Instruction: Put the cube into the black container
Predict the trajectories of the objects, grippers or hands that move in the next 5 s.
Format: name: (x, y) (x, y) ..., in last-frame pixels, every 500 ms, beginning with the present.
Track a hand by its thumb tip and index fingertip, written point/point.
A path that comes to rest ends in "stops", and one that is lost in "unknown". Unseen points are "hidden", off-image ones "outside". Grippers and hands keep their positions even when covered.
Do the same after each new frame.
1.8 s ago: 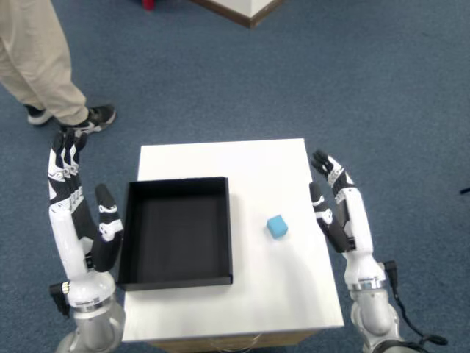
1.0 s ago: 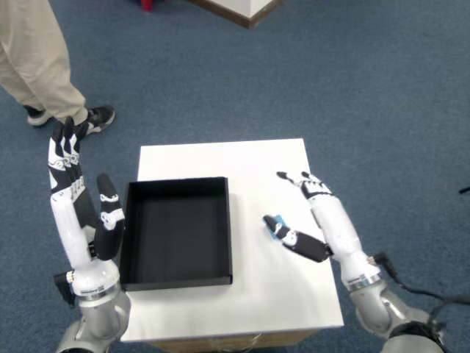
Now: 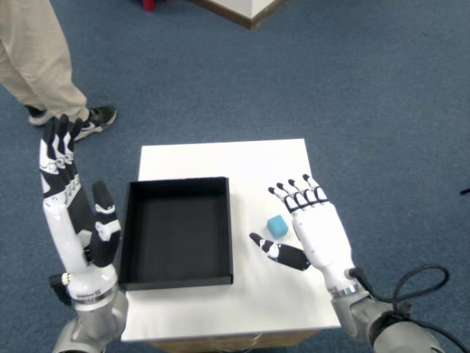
left robot hand: (98, 184)/(50, 121) (87, 187)/(40, 127) (84, 190)/(34, 127) (80, 185)/(29, 122) (81, 176)/(27, 108) (89, 180)/(37, 111) (91, 179)/(37, 107) (94, 179)/(40, 108) (92, 185)/(40, 116) (93, 190)/(43, 121) (98, 191)/(49, 120)
right robot hand: (251, 235)/(269, 189) (264, 227)/(286, 192) (266, 222)/(289, 195) (266, 222)/(289, 197) (267, 220)/(290, 197) (267, 237)/(289, 215) (260, 244)/(281, 220) (258, 240)/(280, 216) (262, 234)/(284, 211) (265, 231)/(289, 210) (268, 233)/(291, 212)

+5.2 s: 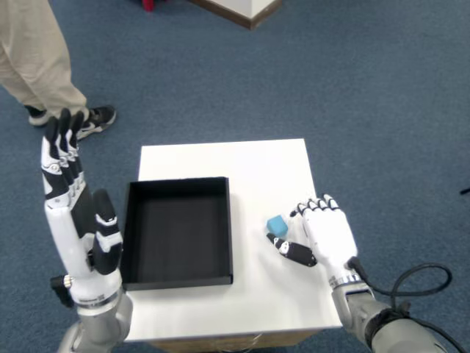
left robot hand: (100, 190)/(52, 119) (108, 190)/(60, 116) (116, 191)/(68, 115) (125, 197)/(76, 122) (133, 201)/(82, 129) (132, 204)/(79, 132) (133, 206)/(81, 136) (132, 208)/(80, 137) (132, 210)/(79, 139) (133, 213)/(80, 140) (133, 215)/(81, 139)
right robot hand: (268, 235)/(292, 214) (269, 239)/(293, 219) (269, 242)/(293, 223) (266, 243)/(289, 224) (263, 243)/(286, 222) (262, 241)/(285, 221) (260, 237)/(283, 218) (260, 234)/(282, 216) (264, 233)/(284, 218) (274, 232)/(287, 223) (285, 229)/(288, 228)

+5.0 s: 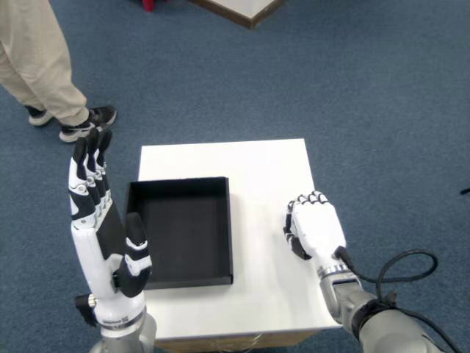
left robot hand: (133, 215)/(81, 139) (130, 213)/(78, 137) (126, 210)/(75, 135) (123, 207)/(73, 134) (121, 207)/(70, 132) (124, 207)/(74, 133) (127, 209)/(76, 132) (131, 213)/(78, 133) (131, 212)/(76, 130) (133, 212)/(75, 130) (134, 217)/(77, 134)
right robot hand: (285, 229)/(288, 228) (274, 227)/(287, 213) (265, 226)/(289, 198) (279, 230)/(302, 202) (286, 230)/(309, 203) (292, 227)/(316, 200) (295, 215)/(321, 190) (293, 217)/(318, 192) (290, 223)/(313, 199) (291, 230)/(314, 207) (291, 232)/(314, 209)

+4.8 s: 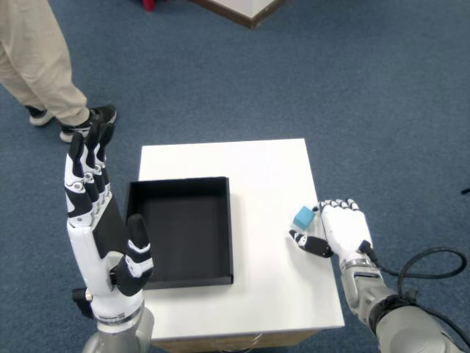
left robot hand: (135, 216)/(78, 135) (132, 218)/(75, 133) (139, 218)/(83, 133) (141, 222)/(87, 138) (142, 226)/(87, 142) (142, 222)/(87, 138) (143, 218)/(88, 136) (144, 216)/(88, 135) (143, 218)/(86, 136) (142, 218)/(86, 137) (144, 224)/(90, 139)
right robot hand: (291, 232)/(314, 209) (291, 232)/(314, 210) (292, 233)/(316, 211) (290, 234)/(315, 213) (285, 228)/(309, 208) (281, 221)/(304, 200) (285, 221)/(307, 200) (286, 223)/(309, 201) (288, 226)/(311, 205) (291, 228)/(313, 207) (293, 232)/(315, 213)

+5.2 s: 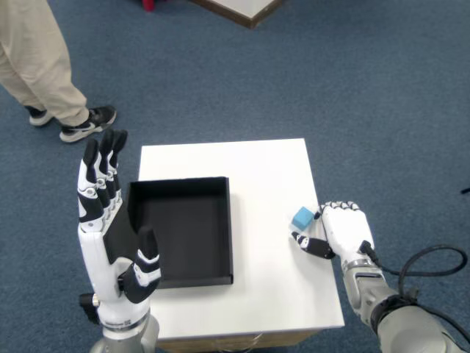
left robot hand: (145, 228)/(93, 141) (146, 230)/(93, 143) (148, 228)/(94, 144) (149, 225)/(94, 143) (149, 222)/(93, 140) (150, 219)/(94, 138) (151, 223)/(97, 141) stops
right robot hand: (294, 234)/(316, 217) (295, 237)/(314, 223) (294, 234)/(313, 217) (291, 229)/(312, 210) (288, 226)/(310, 205) (286, 225)/(308, 204) (286, 230)/(306, 210) (288, 232)/(308, 211) (290, 234)/(309, 212) stops

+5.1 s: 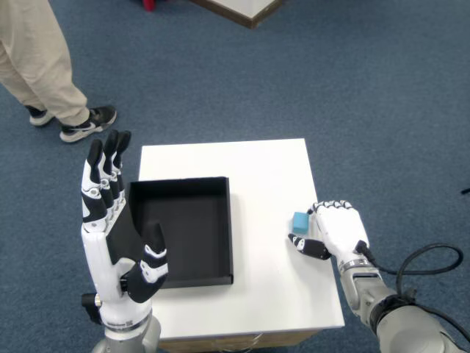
left robot hand: (154, 223)/(97, 141) (155, 222)/(98, 141) (152, 221)/(97, 141) (152, 225)/(97, 142) (157, 225)/(101, 142) (159, 222)/(104, 143) stops

